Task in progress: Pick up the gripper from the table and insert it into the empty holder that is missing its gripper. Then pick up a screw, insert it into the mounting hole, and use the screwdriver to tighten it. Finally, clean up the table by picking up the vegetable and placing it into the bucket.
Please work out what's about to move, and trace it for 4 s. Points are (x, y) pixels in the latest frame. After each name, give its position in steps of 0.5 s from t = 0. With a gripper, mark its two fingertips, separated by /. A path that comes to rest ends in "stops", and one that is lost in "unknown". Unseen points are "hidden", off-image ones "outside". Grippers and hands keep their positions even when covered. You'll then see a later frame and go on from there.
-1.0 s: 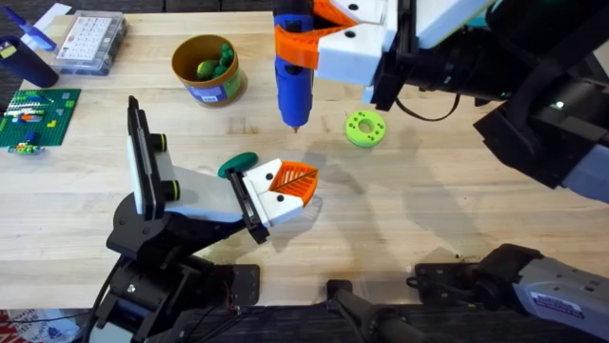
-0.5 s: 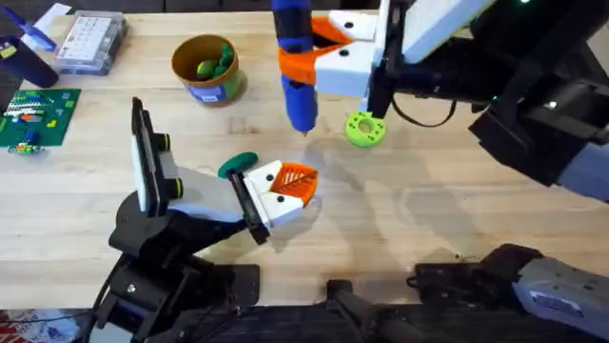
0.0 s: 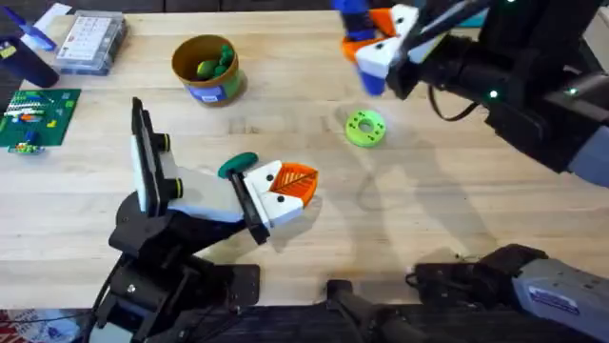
blue electric screwdriver: (360, 37) (440, 66) (437, 96) (440, 109) (439, 108) (435, 106) (428, 103) stops
robot's right gripper: (358, 31)/(359, 30) (437, 55)/(438, 54) (427, 95)/(428, 95) (427, 102)/(428, 101) (426, 102)/(426, 101) (423, 96)/(424, 95) (410, 125)/(431, 88) (411, 114)/(435, 73) (397, 113)/(419, 63)

